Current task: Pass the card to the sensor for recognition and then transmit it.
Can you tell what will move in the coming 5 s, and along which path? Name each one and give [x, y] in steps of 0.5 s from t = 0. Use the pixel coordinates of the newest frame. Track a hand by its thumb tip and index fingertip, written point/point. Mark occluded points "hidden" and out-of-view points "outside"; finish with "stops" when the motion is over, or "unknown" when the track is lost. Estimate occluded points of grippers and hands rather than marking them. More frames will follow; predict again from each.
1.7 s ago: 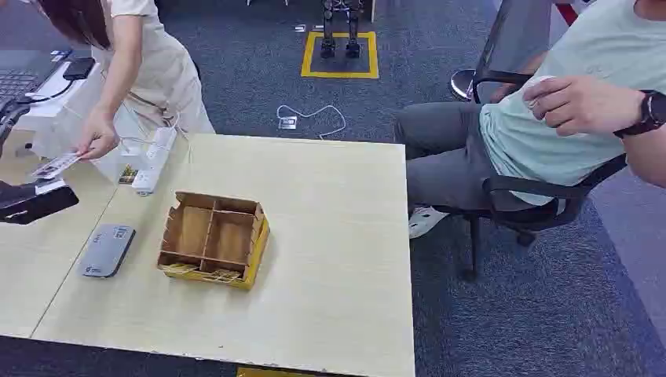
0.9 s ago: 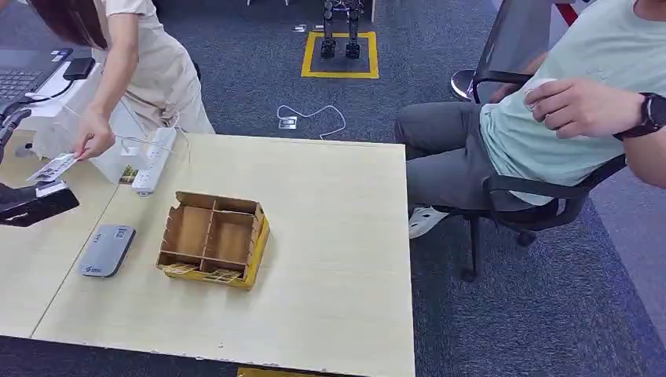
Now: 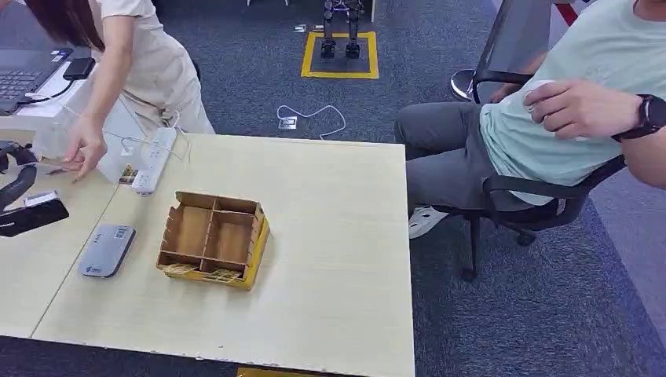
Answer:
white printed card: [46, 167] [45, 168] [44, 169] [54, 170] [62, 183] [71, 201] [82, 225] [91, 238] [96, 244] [100, 250] [100, 248]
robot hand: [32, 169]/[34, 160] [33, 169]/[35, 161] [33, 170]/[36, 161] [43, 171]/[46, 164] [57, 186]/[60, 179] [70, 206]/[74, 198] [82, 228]/[85, 221] [92, 242]/[95, 235] [97, 250]/[100, 243] [103, 257]/[106, 249] [105, 256]/[107, 248]
human hand on the left: [65, 159]/[62, 167] [130, 125]/[132, 131] [196, 90]/[201, 96] [199, 90]/[208, 99] [177, 101]/[185, 112] [158, 110]/[164, 123] stops
human hand with wristwatch on the right: [540, 87]/[524, 102] [534, 95]/[519, 108] [529, 103]/[513, 114] [515, 126]/[499, 138] [506, 145]/[491, 157] [500, 160]/[485, 173] [501, 168]/[485, 182] [500, 177]/[486, 190] [499, 185]/[483, 198] [496, 190]/[480, 203] [493, 184]/[477, 196]

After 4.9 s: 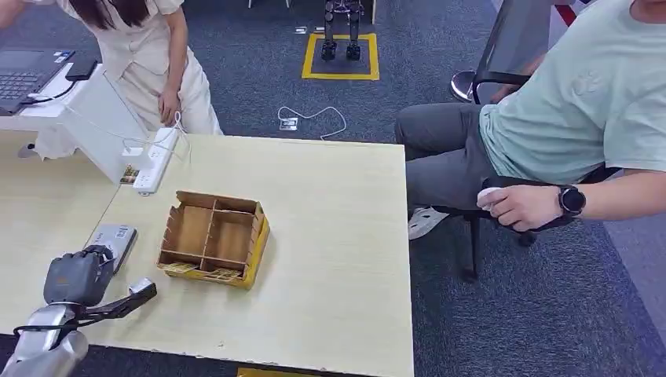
white printed card: [103, 253] [88, 227] [74, 201] [59, 175] [72, 135] [97, 111] [160, 113] [198, 131] [203, 149] stops
robot hand: [108, 261]/[110, 253] [93, 235]/[95, 227] [78, 209]/[80, 200] [63, 182]/[66, 174] [77, 138]/[76, 130] [98, 133]/[76, 97] [109, 146]/[72, 89] outside outside [40, 207]/[38, 131] [140, 210]/[154, 149]
human hand on the left: [160, 112]/[165, 126] [158, 103]/[161, 114] [155, 93]/[156, 102] [153, 83]/[152, 90] [104, 87]/[109, 107] [107, 99]/[111, 111] [166, 101]/[171, 107] [199, 114]/[204, 120] [201, 131]/[207, 136] [206, 131]/[211, 137] [208, 131]/[212, 137]
human hand with wristwatch on the right: [493, 192]/[478, 204] [491, 152]/[476, 163] [489, 112]/[475, 123] [487, 72]/[473, 82] [477, 62]/[463, 71] [476, 68]/[461, 77] [489, 78]/[473, 89] [521, 78]/[505, 90] [560, 70]/[544, 84] [547, 54]/[533, 65] [542, 49]/[529, 59]

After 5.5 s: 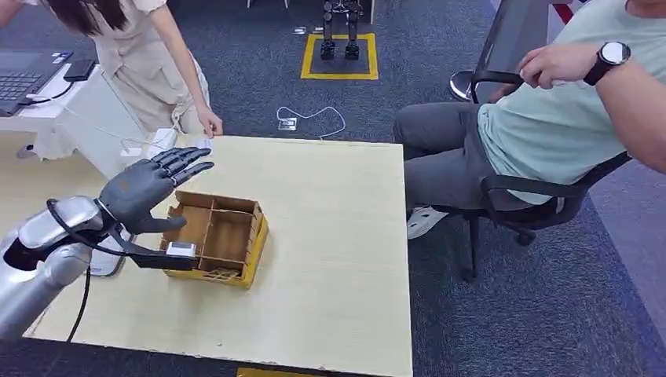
yellow cardboard box with dividers: [213, 240] [213, 240] [213, 240] [213, 240] [213, 240] [227, 220] [251, 204] stops
green and yellow card: [222, 276] [222, 276] [222, 276] [222, 276] [222, 276] [235, 252] [264, 232] stops
robot hand: [185, 221]/[213, 165] [155, 206]/[194, 151] [156, 218]/[198, 166] [157, 230]/[203, 181] [161, 234]/[206, 186] [201, 240]/[240, 190] [250, 242]/[285, 191] [245, 235]/[275, 185] [240, 228]/[265, 180] [229, 233]/[254, 185] [207, 228]/[234, 180]
human hand on the left: [206, 131]/[211, 137] [213, 123]/[220, 128] [194, 145]/[204, 152] [175, 166]/[187, 176] [173, 182]/[182, 198] [187, 173]/[203, 179] [213, 165]/[226, 166] [211, 132]/[220, 136] [209, 100]/[214, 106] [208, 94]/[213, 101] [208, 95]/[213, 101]
human hand with wristwatch on the right: [532, 55]/[518, 71] [528, 66]/[515, 83] [526, 70]/[514, 87] [525, 74]/[512, 91] [528, 65]/[516, 81] [531, 54]/[518, 69] [522, 57]/[509, 71] [516, 63]/[502, 77] [509, 69]/[496, 83] [514, 69]/[502, 85] [518, 70]/[507, 87]

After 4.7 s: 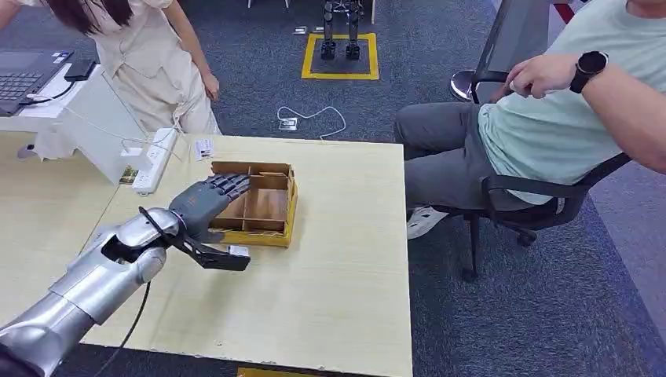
robot hand: [224, 235]/[249, 187] [200, 226]/[229, 178] [194, 229]/[227, 181] [194, 236]/[230, 189] [201, 248]/[237, 201] [222, 249]/[256, 201] [236, 249]/[268, 202] [229, 252]/[261, 205] [228, 254]/[260, 206] [236, 253]/[267, 206] [244, 254]/[274, 206]

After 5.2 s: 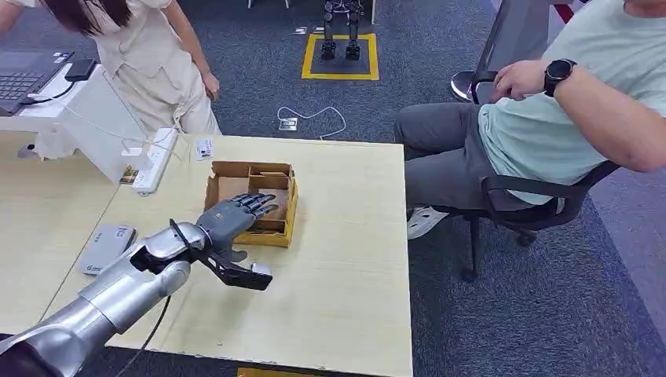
robot hand: [247, 255]/[277, 206] [251, 253]/[280, 205] [254, 247]/[283, 198] [255, 241]/[280, 200] [251, 235]/[268, 215] [249, 238]/[266, 217] [247, 242]/[267, 216] [245, 247]/[266, 210] [241, 247]/[273, 201] [236, 249]/[270, 203] [233, 247]/[267, 201]
human hand with wristwatch on the right: [505, 72]/[493, 87] [503, 69]/[491, 83] [503, 69]/[491, 83] [504, 70]/[492, 84] [506, 71]/[495, 87] [507, 72]/[495, 88] [507, 73]/[495, 88] [507, 73]/[496, 89] [511, 76]/[499, 91] [512, 71]/[501, 87] [520, 57]/[508, 72]

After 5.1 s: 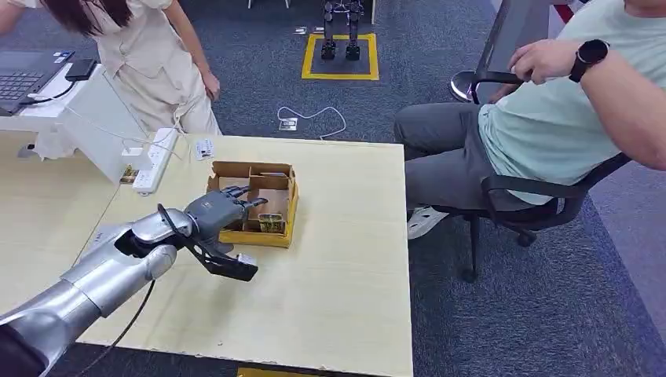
robot hand: [232, 247]/[266, 201] [227, 221]/[255, 170] [224, 208]/[254, 157] [200, 210]/[231, 159] [185, 210]/[221, 160] [168, 215]/[208, 166] [163, 236]/[205, 190] [176, 258]/[212, 216] [187, 262]/[218, 217] [196, 270]/[225, 221] [198, 268]/[224, 220]
human hand with wristwatch on the right: [521, 54]/[510, 69] [513, 58]/[501, 72] [510, 67]/[498, 83] [516, 70]/[504, 88] [526, 72]/[514, 91] [523, 91]/[511, 110] [514, 109]/[502, 126] [513, 107]/[501, 124] [517, 96]/[505, 111] [515, 91]/[503, 106] [514, 90]/[503, 104]

